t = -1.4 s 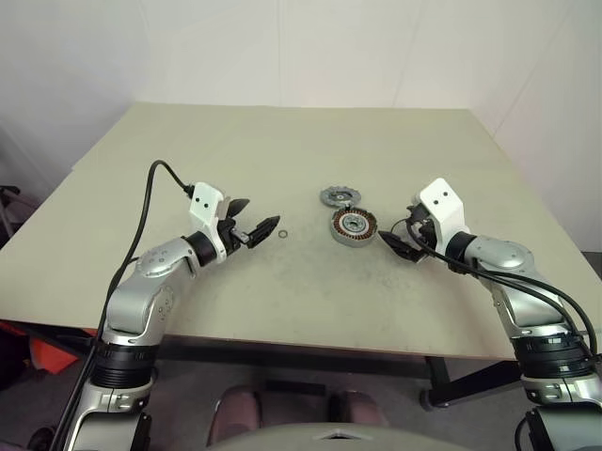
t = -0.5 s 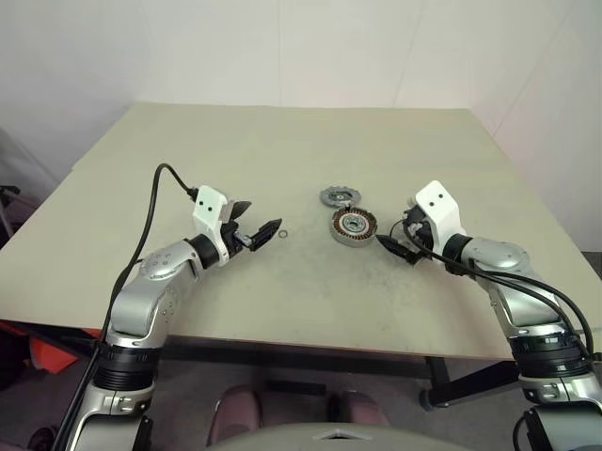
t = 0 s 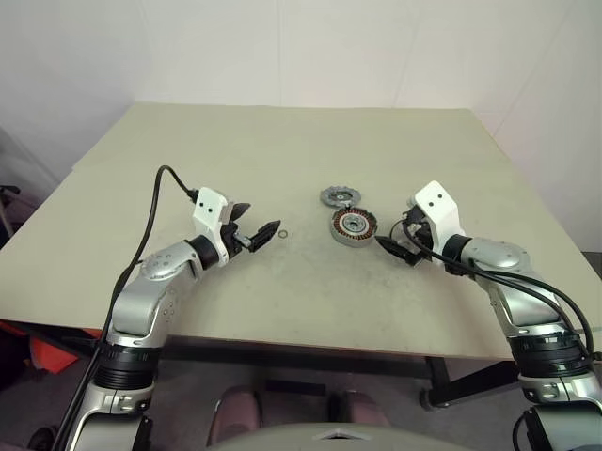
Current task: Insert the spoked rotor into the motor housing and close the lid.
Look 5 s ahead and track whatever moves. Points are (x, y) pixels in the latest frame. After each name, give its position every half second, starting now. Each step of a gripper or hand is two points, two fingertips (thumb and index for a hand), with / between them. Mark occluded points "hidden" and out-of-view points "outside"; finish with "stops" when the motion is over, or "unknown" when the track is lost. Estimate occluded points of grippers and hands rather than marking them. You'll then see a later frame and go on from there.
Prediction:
small metal ring: (283, 234) (283, 234) (284, 234) (284, 234) (284, 234) (289, 233) (289, 233) (309, 219) (332, 209) (360, 222) (363, 224)
left gripper: (251, 204)/(281, 221) (257, 211)/(286, 227) (263, 218)/(291, 234) (274, 220)/(302, 236) (275, 226)/(301, 243) (281, 227)/(304, 241) (287, 230)/(295, 236) (307, 216)/(314, 221) (330, 206)/(335, 210) (359, 219)/(362, 223) (360, 221)/(364, 224)
right gripper: (374, 236)/(403, 212) (374, 235)/(402, 212) (374, 235)/(401, 211) (373, 235)/(401, 210) (373, 233)/(401, 209) (372, 232)/(400, 209) (373, 229)/(401, 207) (373, 227)/(401, 205) (374, 224)/(403, 203) (384, 226)/(410, 207) (385, 226)/(412, 208)

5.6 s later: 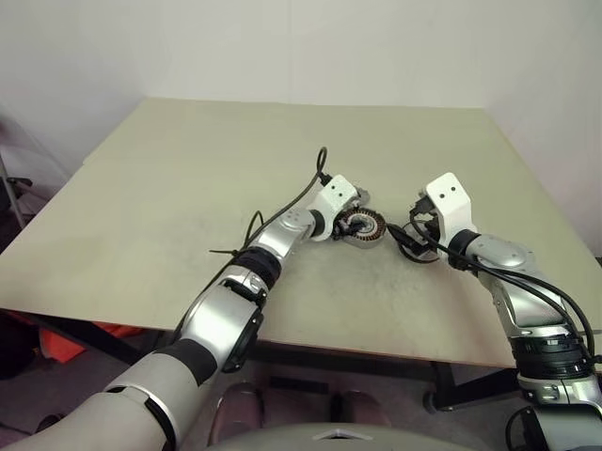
small metal ring: (363, 225) (357, 224) (357, 224) hidden hidden (357, 224) hidden hidden hidden (329, 207) (293, 233)
left gripper: (355, 213)/(365, 225) (300, 179)/(319, 193) (268, 205)/(288, 216) (260, 212)/(279, 223) (259, 215)/(278, 225) (263, 220)/(283, 230) (264, 222)/(284, 232) stops
right gripper: (387, 224)/(412, 208) (373, 223)/(399, 204) (363, 213)/(378, 202) (350, 218)/(359, 210) (349, 221)/(357, 214) (340, 227)/(363, 206) (343, 224)/(361, 208) (347, 219)/(357, 210) (348, 219)/(357, 212) (352, 221)/(360, 213) (372, 216)/(380, 208)
human hand: outside outside outside outside outside outside outside (408, 136)/(400, 133) (377, 179)/(369, 182) (336, 204)/(329, 208) (308, 166)/(302, 167)

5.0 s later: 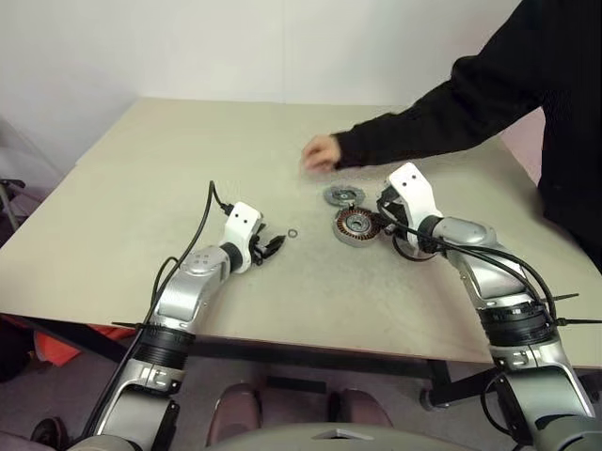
small metal ring: (293, 233) (294, 232) (296, 232) (297, 232) (300, 232) (306, 232) (339, 218) (362, 215) (364, 220) stops
left gripper: (266, 224)/(286, 236) (291, 222)/(309, 239) (296, 224)/(314, 239) (297, 225)/(315, 238) (300, 226)/(314, 236) (303, 227)/(309, 232) (336, 215)/(342, 219) (359, 211)/(364, 215) (359, 212)/(367, 219) (358, 204)/(368, 215) (306, 195)/(320, 207)
right gripper: (372, 216)/(380, 208) (374, 221)/(385, 210) (379, 221)/(388, 210) (379, 219)/(388, 209) (378, 218)/(387, 207) (376, 214)/(387, 204) (378, 242)/(390, 231) (374, 252)/(388, 240) (374, 249)/(388, 238) (373, 244)/(387, 234) (368, 221)/(379, 210)

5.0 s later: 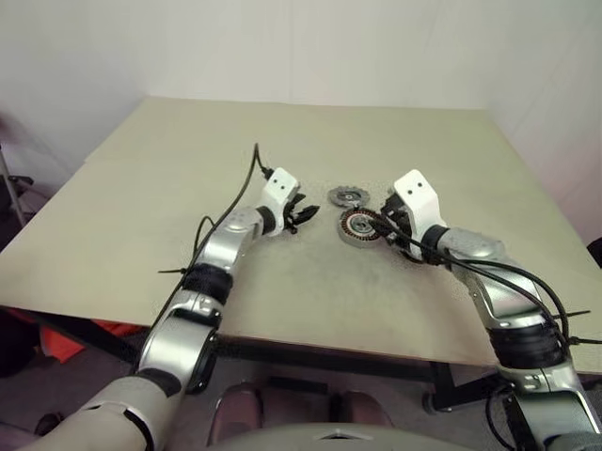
left gripper: (306, 195)/(320, 207) (293, 203)/(307, 213) (282, 209)/(296, 219) (282, 209)/(296, 219) (282, 209)/(296, 219) (282, 209)/(296, 219) (281, 209)/(295, 219) (278, 210)/(293, 221) stops
right gripper: (368, 221)/(379, 210) (359, 222)/(368, 214) (352, 224)/(359, 216) (353, 224)/(360, 216) (355, 224)/(361, 216) (359, 222)/(367, 215) (362, 222)/(368, 217) (362, 222)/(368, 217) (358, 226)/(371, 215) (363, 222)/(372, 214) (369, 218)/(374, 214)

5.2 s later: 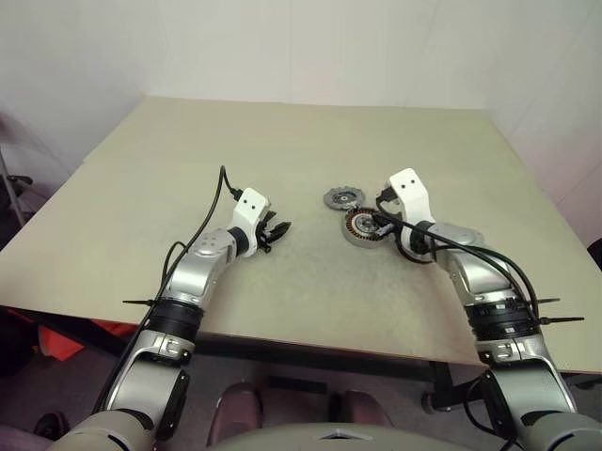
spoked rotor: (421, 242) (421, 242) (421, 242) (421, 242) (421, 242) (423, 242) (422, 242) (419, 240) (414, 236) (420, 222) (422, 200)
right gripper: (371, 216)/(374, 213) (364, 222)/(368, 218) (361, 215)/(364, 212) (363, 220)/(366, 217) (367, 215)/(371, 212) (404, 211)/(408, 208) (436, 232)/(438, 229) (447, 247)/(447, 243) (426, 241)/(427, 236) (418, 226)/(417, 221) (419, 202)/(418, 197)

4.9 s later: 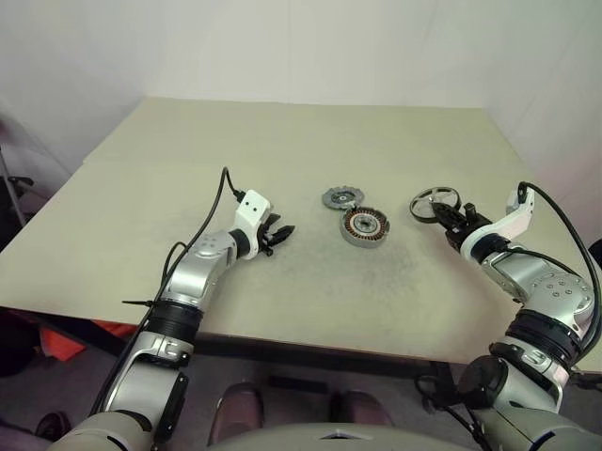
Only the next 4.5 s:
spoked rotor: (435, 205) (390, 194) (379, 204) (371, 208) (369, 215) (367, 220) stops
right gripper: (432, 207)/(431, 202) (388, 197)/(388, 191) (379, 206)/(378, 200) (371, 210)/(370, 204) (369, 217)/(368, 211) (367, 224)/(367, 214) (369, 230)/(369, 210) (374, 230)/(374, 211) (376, 220)/(374, 213) (374, 227)/(374, 221)

